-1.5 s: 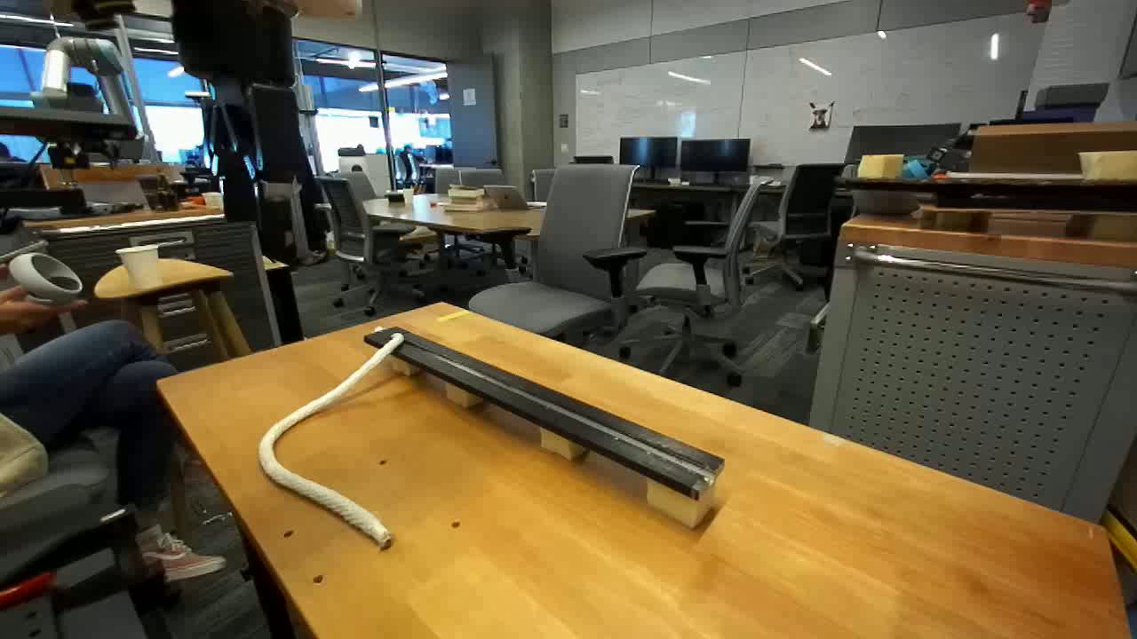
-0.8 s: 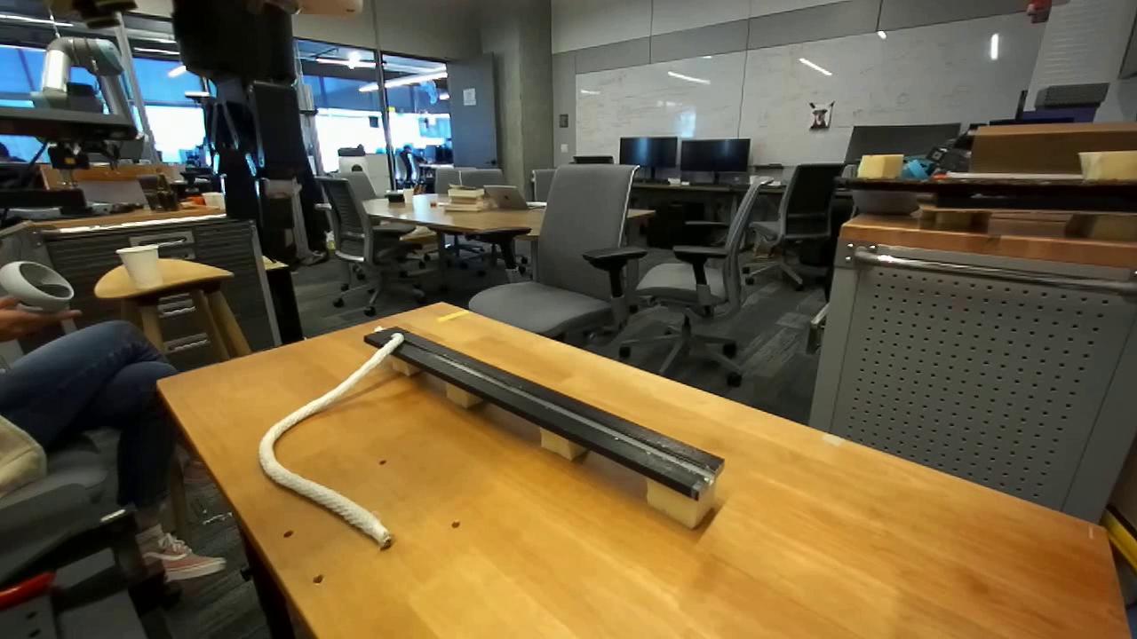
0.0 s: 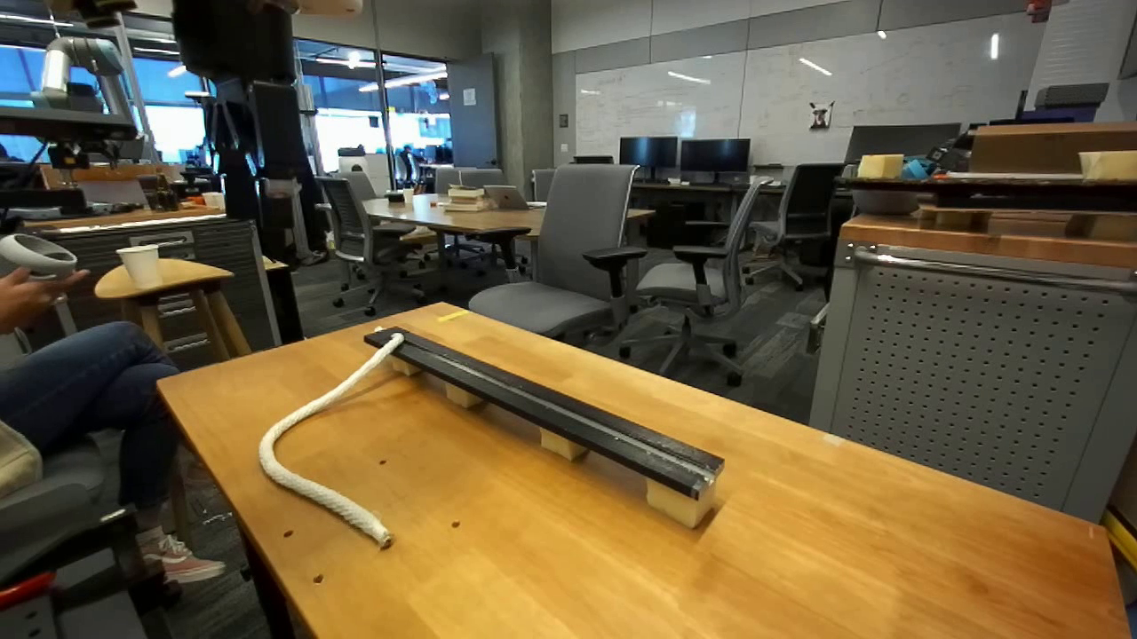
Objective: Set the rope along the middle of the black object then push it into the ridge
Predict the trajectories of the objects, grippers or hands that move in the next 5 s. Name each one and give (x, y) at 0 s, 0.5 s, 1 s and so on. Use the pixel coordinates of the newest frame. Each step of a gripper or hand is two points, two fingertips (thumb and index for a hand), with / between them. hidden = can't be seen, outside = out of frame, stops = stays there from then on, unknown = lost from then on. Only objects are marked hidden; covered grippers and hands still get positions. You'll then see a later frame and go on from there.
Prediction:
operator's hand: (27, 268)/(89, 273) (32, 275)/(90, 275) (38, 281)/(91, 277) (45, 285)/(95, 281) (52, 287)/(101, 285) (93, 223)/(129, 213) (53, 254)/(87, 247) (50, 294)/(89, 290) (64, 308)/(99, 301) (79, 320)/(109, 310) (85, 334)/(123, 325)
gripper: (279, 228)/(245, 220) (279, 229)/(245, 221) (314, 240)/(297, 231) (338, 269)/(354, 256) (319, 310)/(368, 293) (322, 311)/(361, 296) (300, 343)/(363, 318) (326, 405)/(392, 362) (331, 461)/(401, 417) (330, 493)/(402, 451) (361, 510)/(429, 468)

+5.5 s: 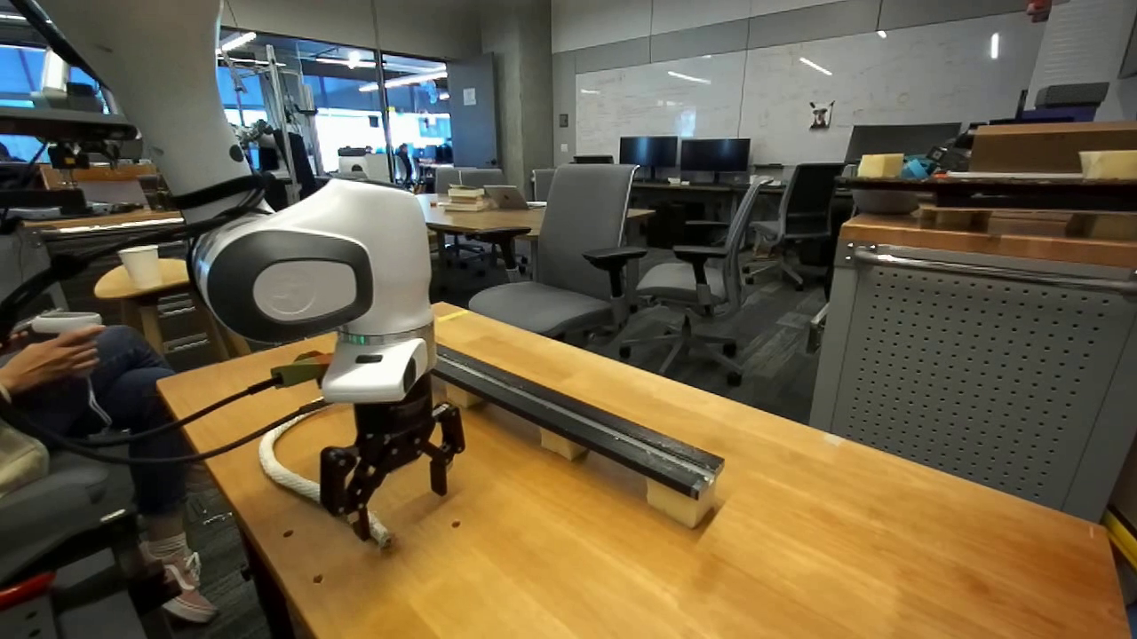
white rope: (316, 442) (318, 440) (320, 437) (326, 428) (361, 410) (396, 377) (431, 345) (465, 315) (486, 321) (506, 326) (520, 322)
operator's hand: (68, 335)/(103, 328) (63, 329)/(98, 322) (68, 319)/(103, 312) (96, 269)/(129, 260) (142, 250)/(178, 241) (158, 222)/(191, 212) (175, 195)/(204, 183) (191, 171)/(218, 158) (205, 200)/(230, 188) (215, 227)/(239, 215) (207, 243)/(232, 231)
gripper: (366, 533)/(436, 493) (379, 533)/(423, 510) (398, 524)/(407, 519) (407, 500)/(416, 495) (446, 425)/(453, 420) (492, 357)/(499, 353) (518, 274)/(523, 271) (530, 190)/(536, 187) (567, 178)/(573, 174) (596, 219)/(600, 215) (636, 217)/(640, 212)

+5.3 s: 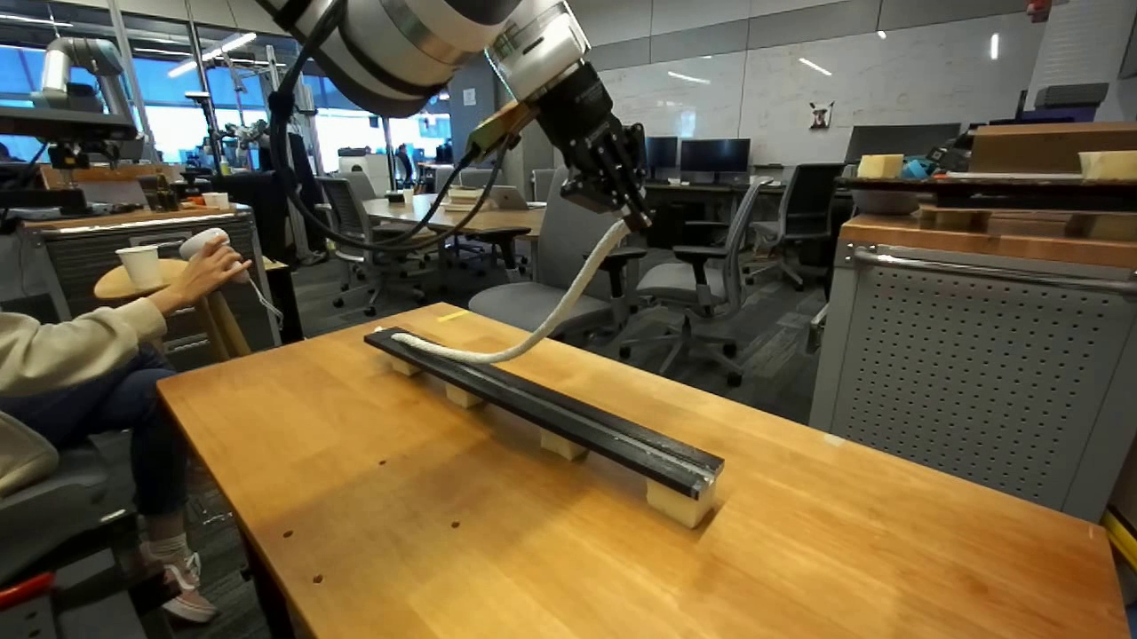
white rope: (528, 319) (526, 350) (528, 349) (526, 356) (523, 380) (525, 383) (525, 387) (525, 389) (529, 392) (533, 393) (541, 394)
operator's hand: (202, 252)/(229, 240) (191, 266)/(218, 254) (185, 268)/(213, 257) (190, 281)/(220, 270) (201, 295)/(231, 284) (211, 304)/(241, 294) (222, 312)/(253, 302) (234, 319)/(266, 309) (241, 326)/(273, 317) (249, 333)/(280, 325) (253, 340)/(284, 332)
gripper: (642, 227)/(647, 222) (638, 277)/(643, 272) (660, 300)/(665, 295) (668, 324)/(674, 318) (640, 360)/(646, 355) (653, 371)/(660, 365) (664, 391)/(670, 386) (665, 409)/(672, 405) (669, 423)/(675, 419) (680, 431)/(685, 427) (708, 442)/(714, 438)

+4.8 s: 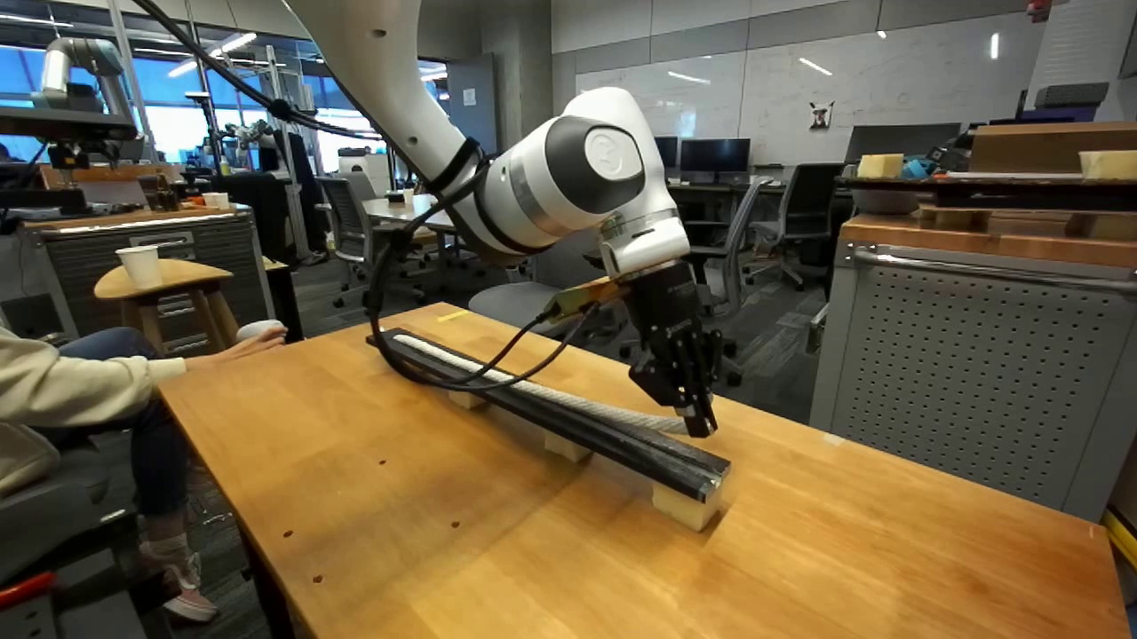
operator's hand: (254, 337)/(284, 330) (252, 343)/(283, 336) (251, 349)/(281, 342) (249, 351)/(279, 345) (252, 347)/(283, 337) (229, 307)/(261, 293) (193, 252)/(227, 243) (157, 225)/(189, 216) (120, 208)/(149, 199) (85, 199)/(114, 193) (51, 221)/(95, 223)
gripper: (703, 436)/(708, 432) (703, 460)/(709, 456) (701, 472)/(707, 468) (702, 473)/(708, 469) (700, 473)/(713, 464) (686, 469)/(727, 442) (642, 384)/(680, 355) (554, 319)/(582, 299) (464, 291)/(482, 275) (387, 278)/(393, 264) (326, 305)/(326, 296)

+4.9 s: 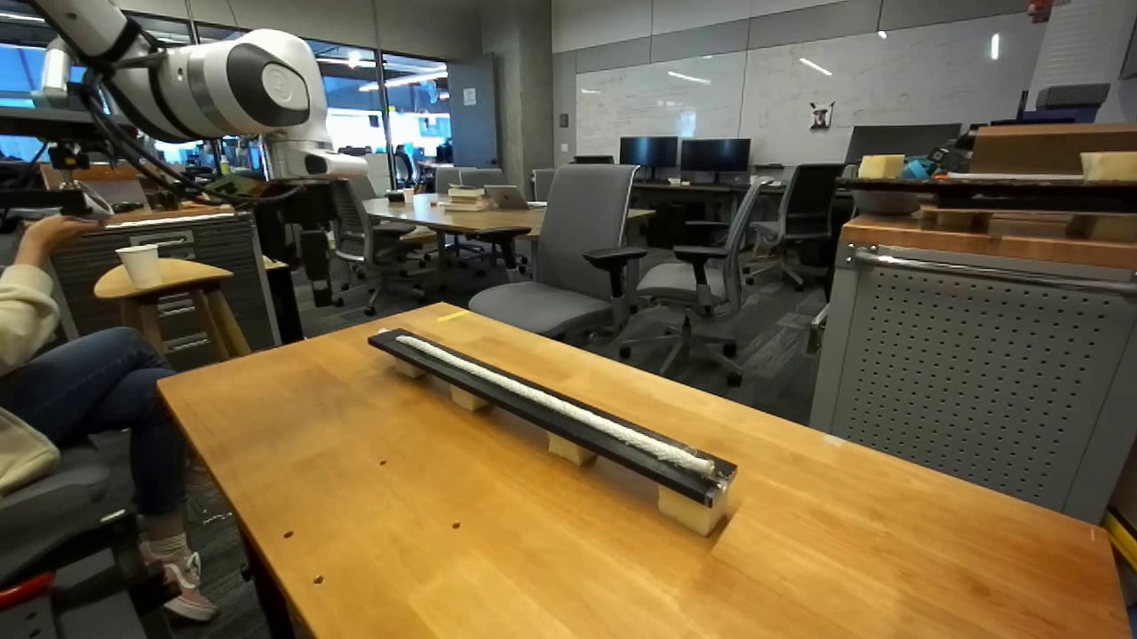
operator's hand: (55, 217)/(98, 220) (27, 251)/(76, 240) (48, 227)/(89, 217) (95, 244)/(129, 227) (104, 254)/(140, 239) (111, 265)/(149, 252) (116, 274)/(156, 264) (111, 282)/(152, 272) (110, 297)/(153, 288) (111, 310)/(154, 296) (89, 276)/(130, 263)
gripper: (328, 304)/(328, 295) (327, 305)/(326, 297) (332, 298)/(328, 291) (342, 291)/(331, 286) (385, 304)/(372, 298) (405, 311)/(387, 308) (406, 313)/(399, 312) (406, 324)/(406, 324) (405, 334)/(405, 334) stops

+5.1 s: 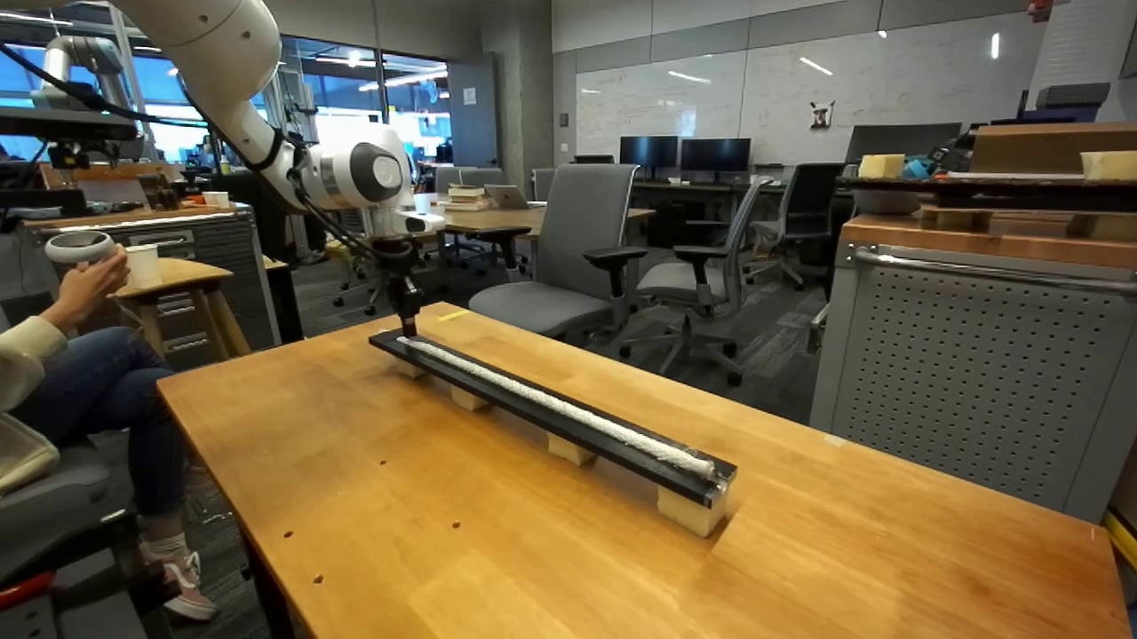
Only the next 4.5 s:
operator's hand: (82, 264)/(123, 252) (90, 275)/(131, 262) (97, 285)/(140, 271) (104, 293)/(146, 279) (93, 281)/(134, 269) (109, 302)/(150, 288) (111, 315)/(152, 300) (94, 283)/(135, 270) (99, 282)/(141, 270) (123, 307)/(164, 294)

